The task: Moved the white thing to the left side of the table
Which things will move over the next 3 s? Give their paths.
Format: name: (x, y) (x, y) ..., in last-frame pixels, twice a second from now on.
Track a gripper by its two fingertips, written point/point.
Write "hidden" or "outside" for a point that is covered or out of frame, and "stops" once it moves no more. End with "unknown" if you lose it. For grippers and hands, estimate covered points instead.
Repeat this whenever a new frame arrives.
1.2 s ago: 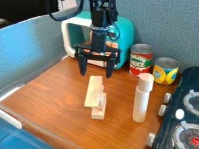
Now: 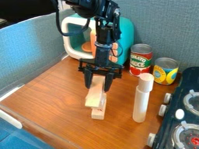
flat pale wooden plank: (95, 91) (95, 90) (93, 80) (82, 68) (74, 68) (73, 76) (72, 84)
black robot gripper: (88, 88)/(106, 91) (89, 87)/(105, 90) (85, 78)/(102, 80) (75, 67)/(91, 69) (67, 68)/(82, 68) (67, 75)/(80, 76) (66, 83)/(79, 83)

